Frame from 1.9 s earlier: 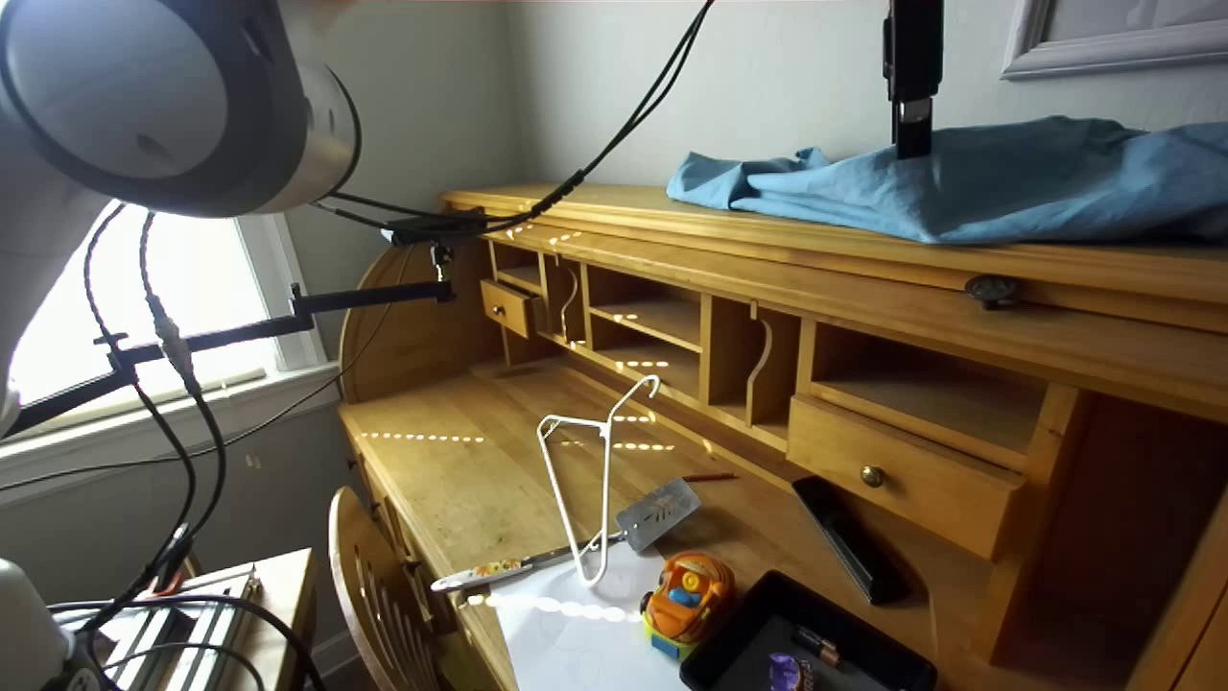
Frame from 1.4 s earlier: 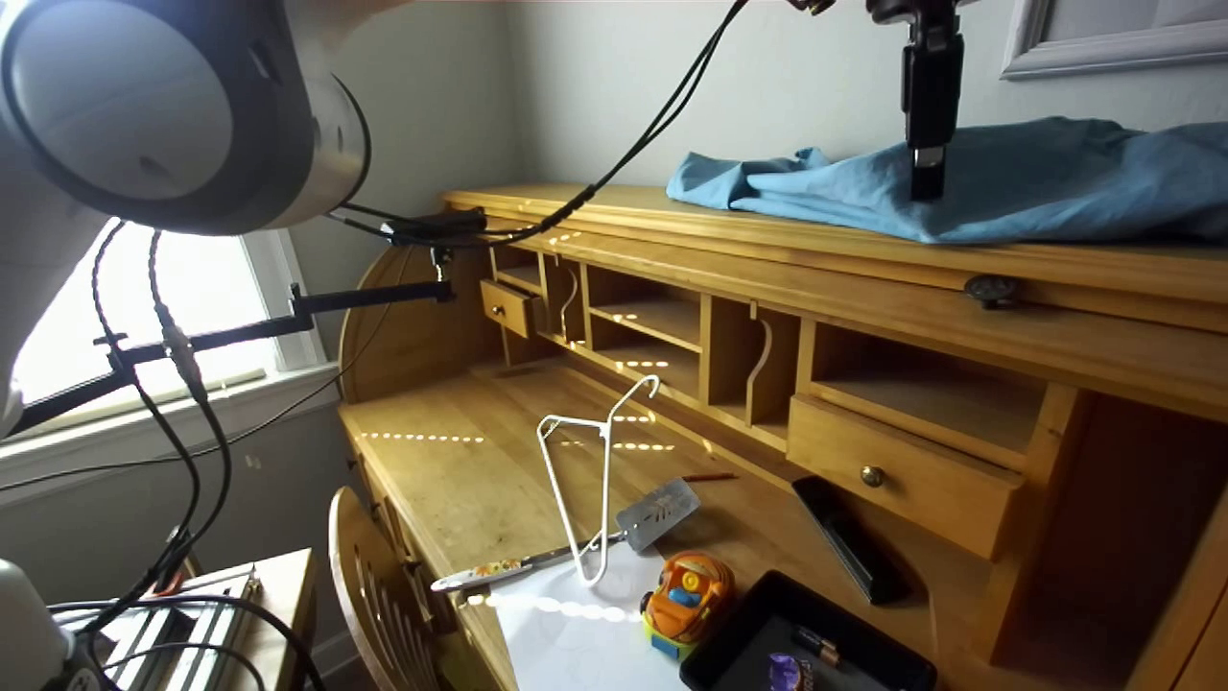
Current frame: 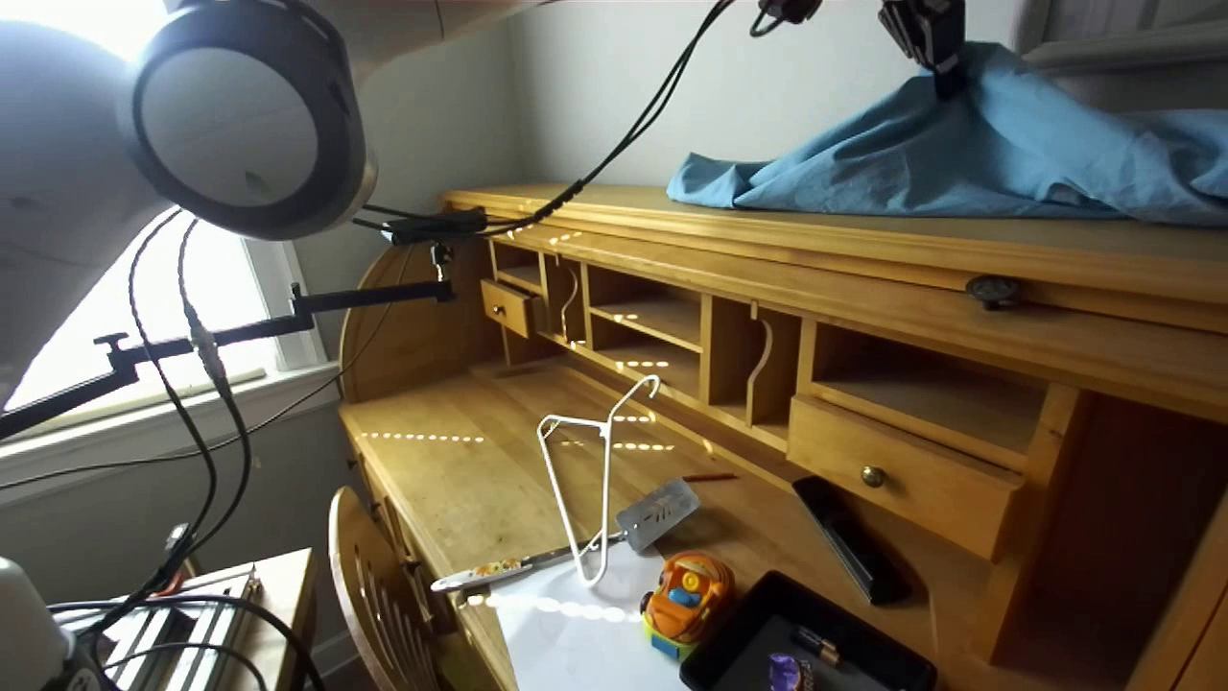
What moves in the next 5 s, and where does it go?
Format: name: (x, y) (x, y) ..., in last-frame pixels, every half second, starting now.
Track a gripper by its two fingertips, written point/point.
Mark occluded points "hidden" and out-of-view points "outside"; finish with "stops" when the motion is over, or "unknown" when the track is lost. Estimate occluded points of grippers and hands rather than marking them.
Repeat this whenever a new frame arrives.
blue cloth: (994, 154) (998, 168) (998, 169) (998, 169) (998, 169) (998, 169) (1000, 170) (1002, 171) (1002, 171) (1006, 166) (1031, 139)
gripper: (957, 89)/(956, 89) (970, 141)/(957, 135) outside outside outside outside outside outside outside outside (1160, 27)/(1154, 28)

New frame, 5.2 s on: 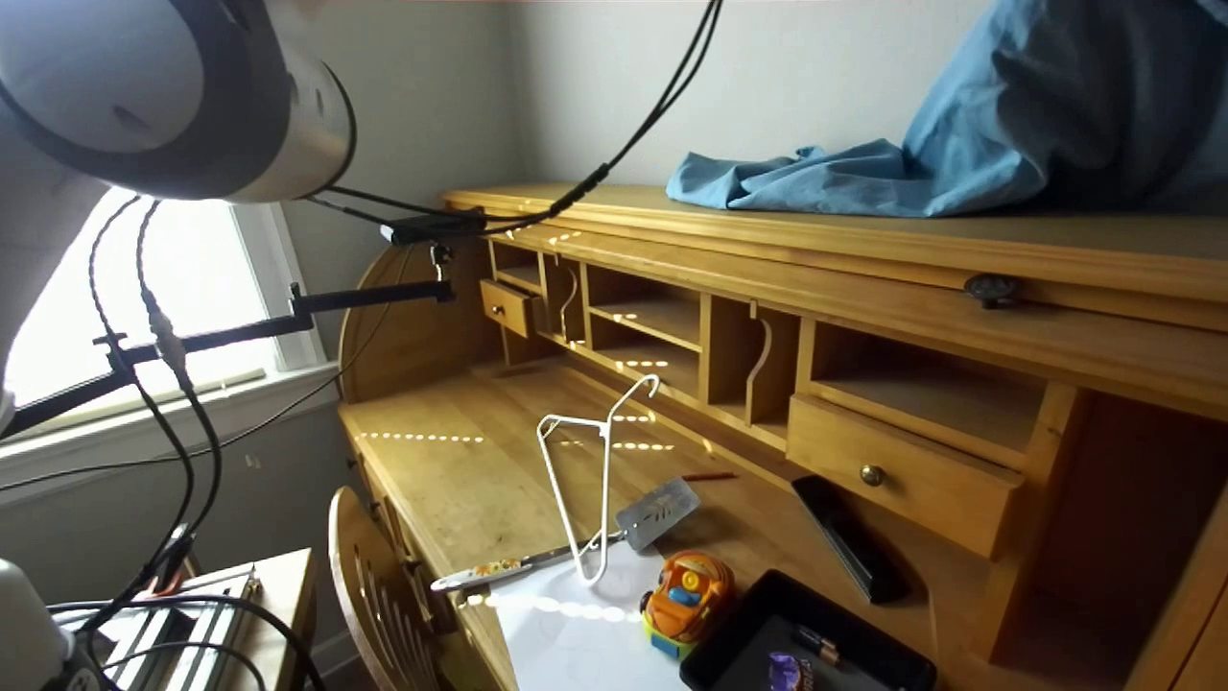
blue cloth: (1046, 125) (924, 116) (902, 134) (890, 158) (883, 161) (843, 161) (804, 161) stops
gripper: outside outside (913, 49)/(907, 51) (894, 103)/(888, 104) (864, 120)/(858, 121) (772, 144)/(768, 146) (722, 161)/(718, 162) (722, 164)/(695, 176) (774, 75)/(713, 113) (827, 22)/(755, 69) (924, 50)/(835, 85)

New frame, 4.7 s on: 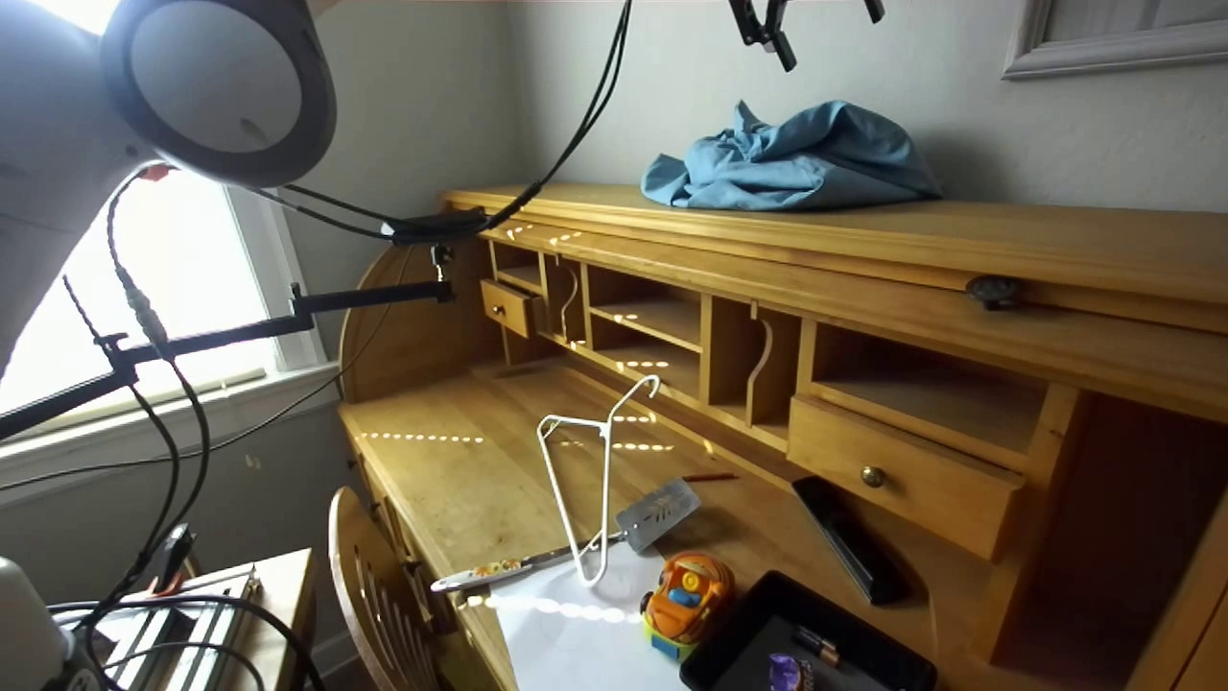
blue cloth: (794, 163) (794, 163) (792, 164) (792, 165) (834, 148) (871, 126) (843, 132) (809, 150) stops
gripper: (876, 18)/(796, 66) (918, 123)/(835, 134) (872, 213)/(812, 202) (855, 205)/(831, 201) (900, 139)/(898, 139) (931, 24)/(929, 24) (804, 81)/(802, 82) (745, 163)/(743, 163) (741, 182)/(721, 182) (763, 104)/(705, 117) (761, 41)/(690, 70)

